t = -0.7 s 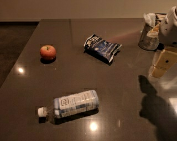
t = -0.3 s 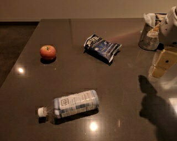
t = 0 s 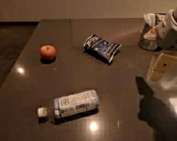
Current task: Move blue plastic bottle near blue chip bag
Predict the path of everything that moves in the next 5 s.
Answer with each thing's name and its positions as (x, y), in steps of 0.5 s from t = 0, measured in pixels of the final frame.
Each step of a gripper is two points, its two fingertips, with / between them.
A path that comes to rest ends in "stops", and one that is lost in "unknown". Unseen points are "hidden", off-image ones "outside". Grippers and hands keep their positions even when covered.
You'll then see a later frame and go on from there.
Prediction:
blue-labeled plastic bottle: (71, 106) (71, 106) (71, 106) (71, 106) (71, 106) (71, 106) (71, 106) (72, 102) (81, 86) (90, 68) (97, 59)
robot gripper: (144, 37)/(150, 83) (132, 47)/(141, 94) (119, 56)/(131, 104) (107, 65)/(121, 113) (94, 74)/(111, 123) (85, 79)/(100, 125) (77, 85)/(90, 124) (79, 88)/(85, 110) (87, 74)/(93, 94) (96, 59)/(100, 76) (103, 51)/(106, 67)

